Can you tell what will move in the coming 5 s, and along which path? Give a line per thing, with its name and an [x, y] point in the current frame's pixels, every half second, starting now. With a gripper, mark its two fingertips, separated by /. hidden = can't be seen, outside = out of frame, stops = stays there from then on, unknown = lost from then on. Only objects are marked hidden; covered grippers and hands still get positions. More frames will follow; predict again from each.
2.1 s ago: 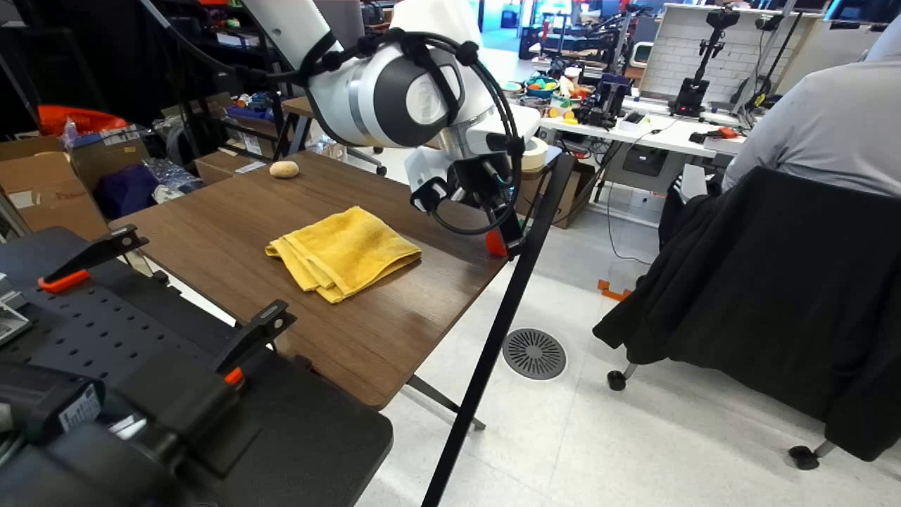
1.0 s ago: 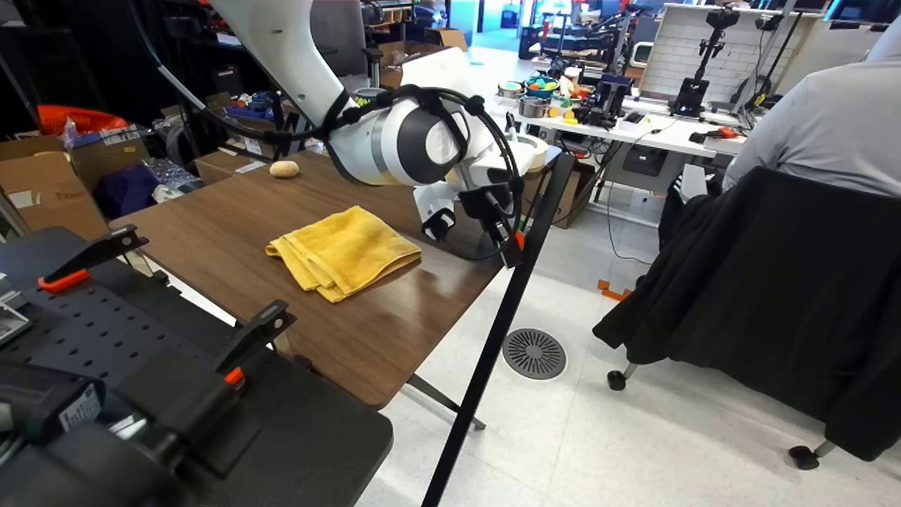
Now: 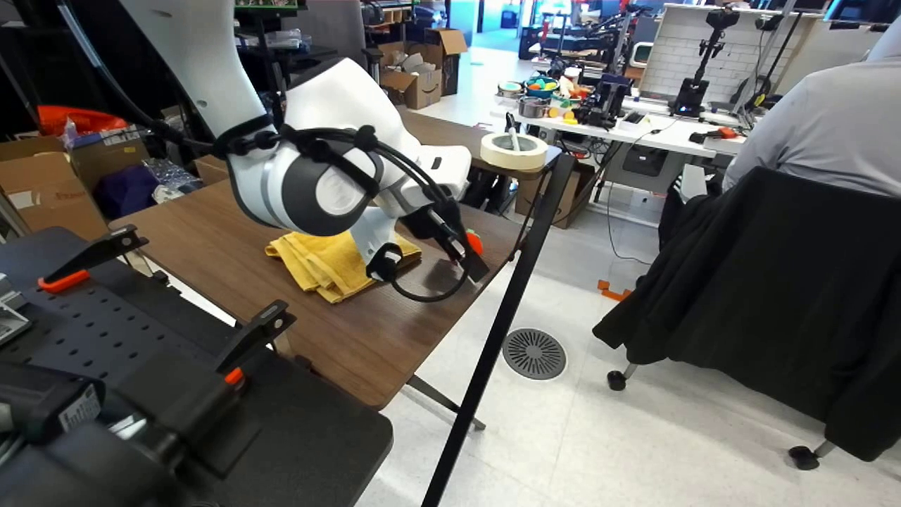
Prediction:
red toy tomato: [467, 246] [392, 198] [308, 187] [278, 201] [245, 205] [202, 201] [192, 207] [201, 214] [212, 218] stops
gripper: [476, 270]/[476, 270] [400, 219]/[400, 219] [312, 208]/[312, 208] [298, 225]/[298, 225] [252, 224]/[252, 224] [212, 218]/[212, 218] [206, 225]/[206, 225] [222, 229]/[201, 222] [233, 218]/[195, 208] [246, 206]/[208, 197] [249, 189]/[211, 180]

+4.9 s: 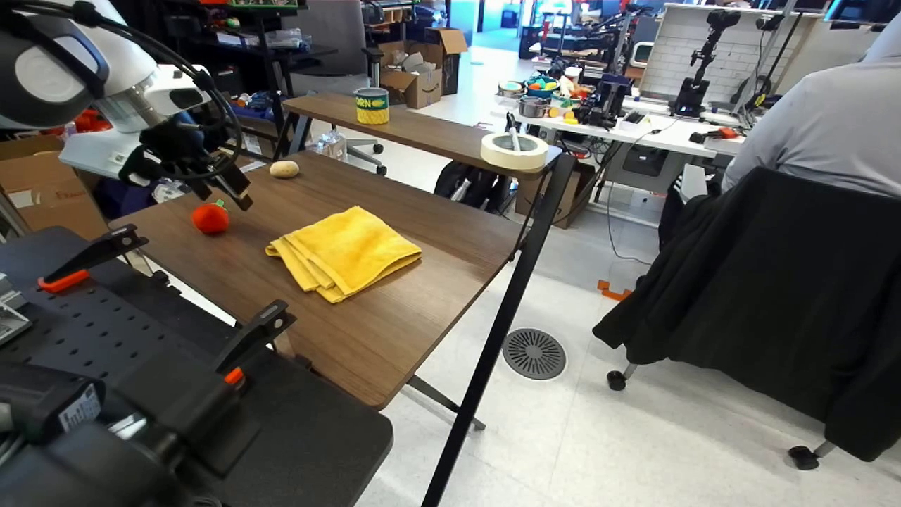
beige toy potato: [284, 169] [284, 169] [284, 169] [284, 169] [284, 169] [284, 168] [279, 170] [274, 171] [266, 172] [258, 173] [255, 173]
gripper: [247, 205]/[209, 196] [224, 128]/[188, 118] [307, 147]/[278, 136] [314, 165]/[287, 151] [284, 158]/[256, 141] [283, 159]/[256, 143] [292, 155]/[266, 140] [295, 172]/[271, 158] [293, 174]/[283, 168] [280, 174]/[272, 169] [274, 176]/[251, 164]

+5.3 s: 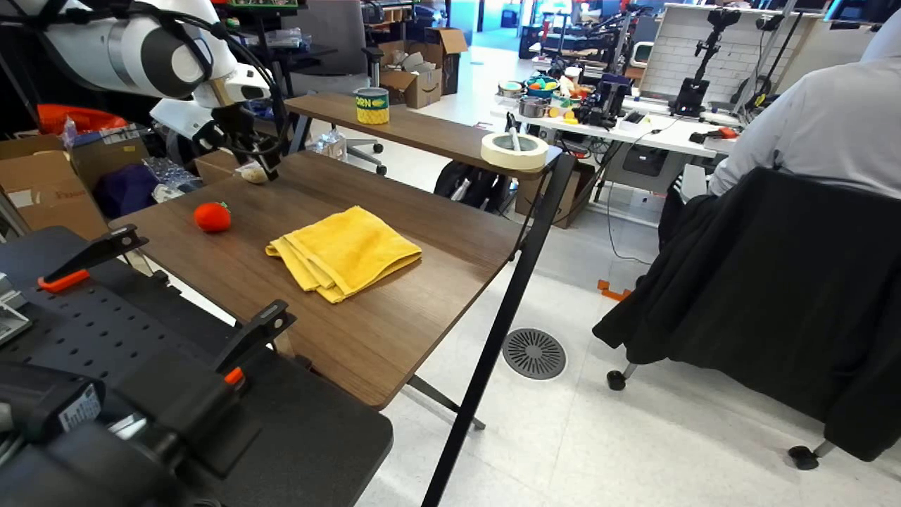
beige toy potato: [255, 173] [257, 175] [257, 171] [255, 149] [300, 152] [383, 186] [421, 186] [404, 263] [412, 280] [421, 293] [419, 292]
gripper: [274, 178]/[246, 164] [269, 182]/[252, 172] [260, 177]/[256, 175] [246, 145]/[242, 143] [296, 158]/[293, 156] [380, 191]/[378, 188] [415, 187]/[414, 184] [396, 263]/[396, 261] [397, 277]/[396, 274] [395, 266]/[390, 251] [354, 180]/[342, 157]

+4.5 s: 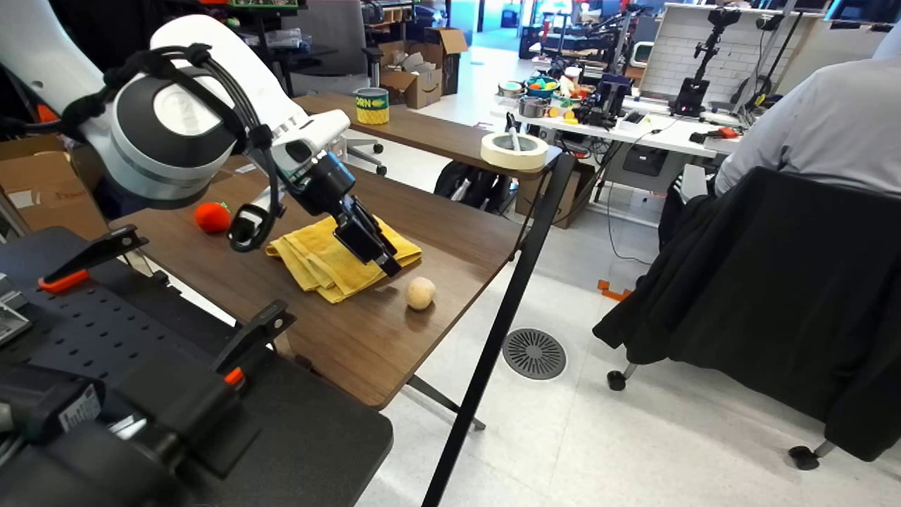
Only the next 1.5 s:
gripper: [395, 269]/[391, 254] [359, 188]/[347, 164] [269, 91]/[247, 66] outside

